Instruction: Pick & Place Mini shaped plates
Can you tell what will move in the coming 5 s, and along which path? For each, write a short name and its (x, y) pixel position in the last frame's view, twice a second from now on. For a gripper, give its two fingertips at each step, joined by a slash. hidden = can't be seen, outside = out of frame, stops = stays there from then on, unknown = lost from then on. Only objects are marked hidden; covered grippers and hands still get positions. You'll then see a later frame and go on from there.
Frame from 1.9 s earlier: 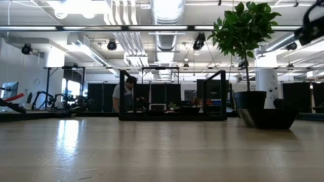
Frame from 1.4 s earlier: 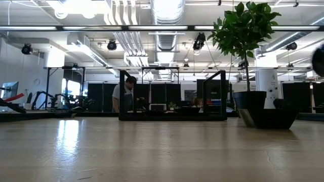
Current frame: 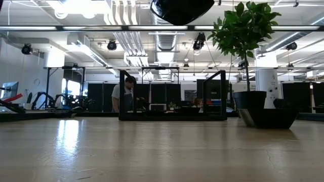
black teardrop-shaped mini plate: (182, 7) (182, 6) (181, 5) (179, 5) (176, 7) (170, 24) (165, 56) (159, 62) (153, 58) (163, 44) (166, 55)
robot's left gripper: outside outside (162, 0)/(160, 3) (159, 8)/(159, 8) (160, 9)/(160, 9) (158, 27)/(158, 27) (156, 61)/(156, 61) (153, 64)/(153, 64) (150, 53)/(150, 53) (160, 37)/(160, 37) (162, 48)/(162, 48)
robot's right gripper: (193, 8)/(193, 8) (191, 7)/(191, 7) (190, 7)/(190, 7) (189, 4)/(189, 4) (189, 4)/(188, 3) outside outside outside outside outside outside

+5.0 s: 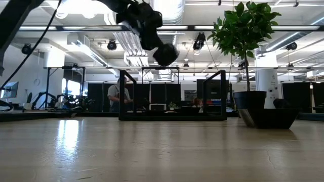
black teardrop-shaped mini plate: (166, 55) (158, 68) (159, 80) (158, 93) (156, 99) (155, 103) (155, 108) (154, 109) (153, 109) (153, 112) (153, 113)
robot's left gripper: (162, 48)/(162, 48) (150, 66)/(150, 66) (151, 79)/(151, 79) (152, 90)/(152, 90) (150, 98)/(150, 98) (152, 97)/(152, 97) (150, 95)/(149, 97) (160, 94)/(160, 95) (156, 103)/(156, 104) (154, 101)/(154, 103) (157, 65)/(157, 66)

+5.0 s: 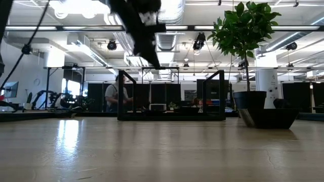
black square mini plate: hidden hidden hidden hidden hidden hidden hidden hidden hidden (35, 61) (103, 40)
robot's left gripper: (157, 65)/(157, 66) (127, 17)/(127, 17) (86, 16)/(85, 15) (32, 58)/(31, 58) outside outside outside outside outside (40, 54)/(40, 54) (106, 34)/(106, 34)

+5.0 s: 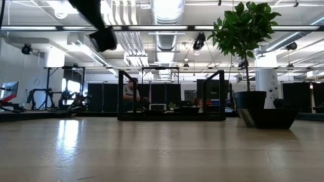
black square mini plate: (103, 40) (135, 46) (158, 67) (163, 85) (169, 103) (172, 111) stops
robot's left gripper: (106, 34)/(106, 34) (135, 42)/(135, 42) (158, 66)/(158, 66) (169, 82)/(169, 82) (171, 103)/(171, 103) (172, 109)/(172, 109) (171, 106)/(171, 108) (172, 90)/(172, 92) (160, 42)/(161, 43) (121, 25)/(123, 26) (91, 48)/(94, 48)

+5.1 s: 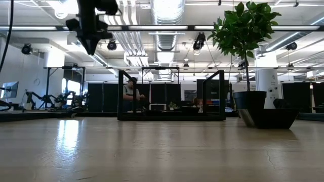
black angular mini plate: (66, 115) (66, 115) (66, 115) (66, 115) (66, 115) (66, 115) (66, 115) (67, 113) (73, 108) (80, 95) (92, 80)
robot's left gripper: (89, 53)/(91, 54) (78, 81)/(81, 82) (76, 98)/(79, 98) (72, 105)/(76, 106) (72, 108)/(76, 109) (72, 111)/(75, 112) (73, 112)/(73, 112) (71, 109)/(71, 109) (77, 100)/(77, 100) (83, 86)/(83, 86) (90, 69)/(90, 69)

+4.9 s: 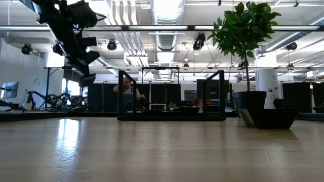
black angular mini plate: (87, 80) (113, 76) (138, 72) (164, 68) (173, 90) (175, 100) (174, 104) (173, 106) (173, 107) (175, 109) (175, 111)
robot's left gripper: (88, 74)/(88, 74) (104, 48)/(104, 48) (134, 45)/(134, 45) (159, 63)/(159, 63) (167, 86)/(167, 86) (169, 97)/(169, 97) (166, 101)/(166, 101) (167, 101)/(167, 101) (167, 102)/(167, 102) (169, 99)/(169, 100) (168, 93)/(168, 95)

